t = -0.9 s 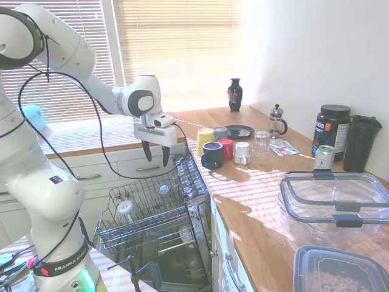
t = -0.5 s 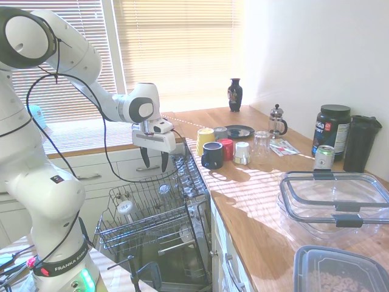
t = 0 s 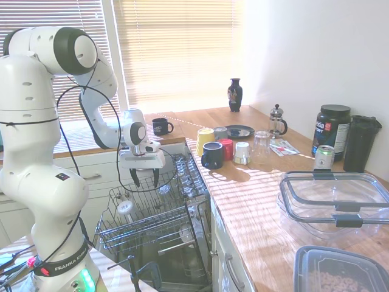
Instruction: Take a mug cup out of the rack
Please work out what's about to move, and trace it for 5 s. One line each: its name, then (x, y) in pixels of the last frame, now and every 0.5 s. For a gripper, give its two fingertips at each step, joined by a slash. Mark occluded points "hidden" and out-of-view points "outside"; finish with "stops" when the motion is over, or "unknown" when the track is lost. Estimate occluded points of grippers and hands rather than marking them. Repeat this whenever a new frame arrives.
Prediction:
white mug: (128, 211) (128, 211) (128, 211) (128, 211) (128, 211) (129, 212) (129, 211) (130, 210) (131, 208) (131, 202) (132, 190)
gripper: (156, 186)/(140, 186) (146, 197)/(131, 199) (144, 206)/(129, 210) (141, 209)/(125, 213) (143, 212)/(128, 217) (143, 215)/(128, 220) (139, 216)/(128, 219) (136, 216)/(131, 218) (134, 215)/(132, 215) (133, 206)/(131, 206) (133, 194)/(132, 194)

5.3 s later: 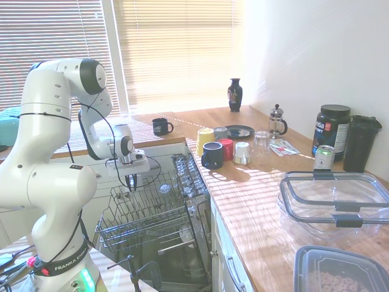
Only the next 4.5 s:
white mug: (134, 183) (139, 176) (151, 160) (166, 144) (182, 129) (189, 135) (193, 140) stops
gripper: (135, 189)/(134, 189) (139, 183)/(138, 183) (149, 165)/(148, 166) (161, 145)/(160, 145) (181, 134)/(180, 134) (189, 140)/(189, 140) (193, 146)/(192, 146) (197, 147)/(196, 147) (196, 147)/(192, 147) (198, 141)/(187, 141)

